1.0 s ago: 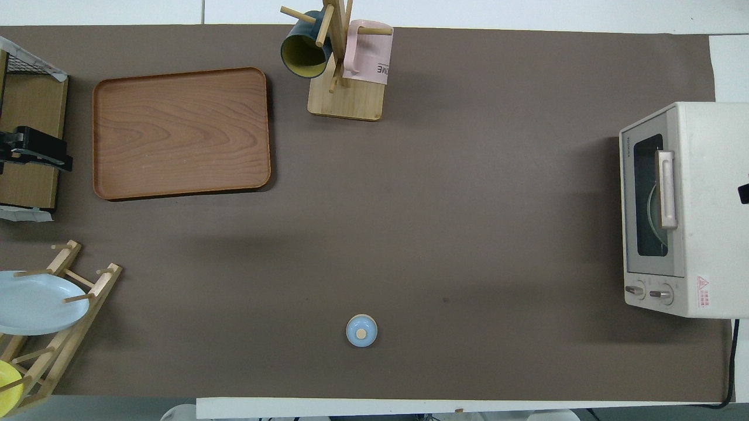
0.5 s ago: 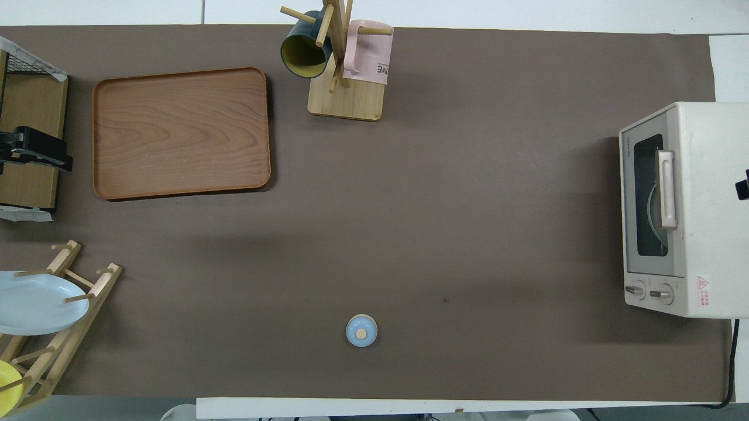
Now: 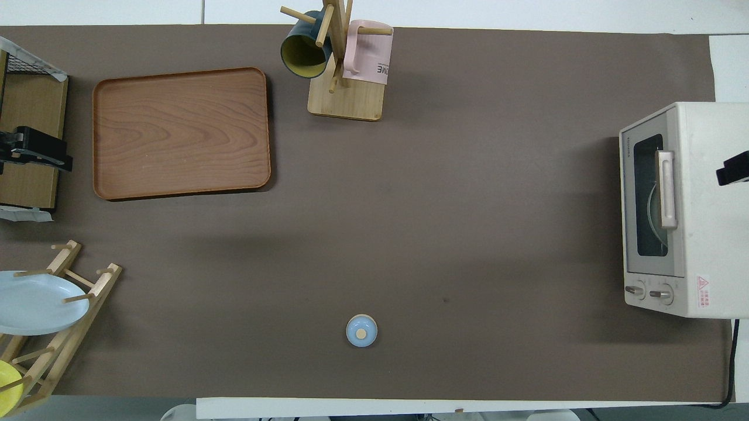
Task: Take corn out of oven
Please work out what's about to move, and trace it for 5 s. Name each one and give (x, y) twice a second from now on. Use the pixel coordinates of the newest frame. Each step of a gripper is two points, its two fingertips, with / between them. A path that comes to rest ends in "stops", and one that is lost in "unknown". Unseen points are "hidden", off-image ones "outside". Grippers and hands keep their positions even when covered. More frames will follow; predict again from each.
toaster oven door with glass window: (652, 192) (652, 192) (651, 192) (636, 193) (610, 197) (586, 201) stops
light green plate: (650, 213) hidden hidden hidden hidden (650, 213) (650, 213) hidden hidden hidden (455, 195)
yellow corn cob: hidden hidden hidden hidden hidden (651, 218) (651, 218) hidden hidden hidden (472, 194)
robot's right gripper: (728, 176)/(704, 180) (665, 192)/(664, 192) (663, 195)/(663, 195) (615, 192)/(615, 192) (550, 184)/(550, 184) (535, 177)/(532, 177) (561, 173)/(533, 172) (615, 194)/(581, 191) (603, 198)/(585, 196) (561, 188)/(559, 189) (414, 193)/(413, 193)

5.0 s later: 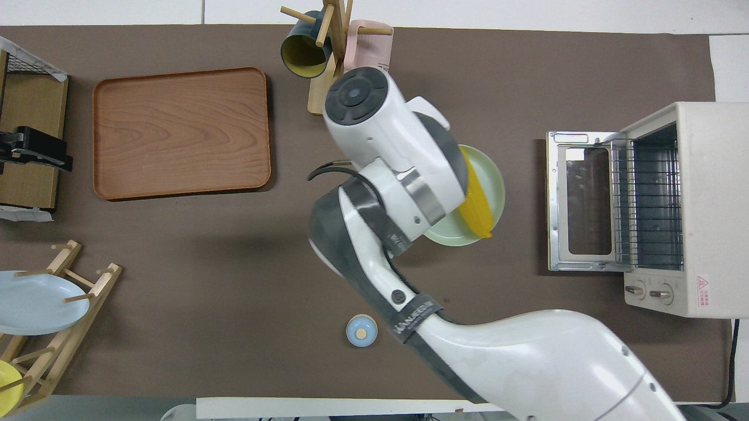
toaster oven door with glass window: (586, 201) (586, 201) (586, 201) (586, 201) (586, 201) (587, 201) (597, 198) (652, 192) stops
light green plate: (455, 195) (356, 217) (349, 216) stops
yellow corn cob: (472, 194) (368, 216) (352, 216) (352, 216) (352, 216) (346, 214) (260, 177) (179, 112) (196, 113) stops
robot's left gripper: (58, 164)/outside (58, 164)/outside (67, 177)/(3, 181) (255, 203)/(207, 212) (361, 195)/(321, 209) (355, 191)/(334, 200) (258, 151)/(234, 156) (188, 89)/(164, 94) (201, 86)/(159, 93) (63, 115)/(3, 121) (13, 147)/outside
robot's right gripper: (414, 193)/(413, 193) (316, 210)/(314, 210) (353, 184)/(320, 171) (507, 169)/(476, 165) (537, 200)/(536, 200) (543, 201)/(543, 201) (573, 195)/(573, 195) (664, 195)/(663, 195) (678, 164)/(639, 171) outside/(725, 188) outside/(735, 187)

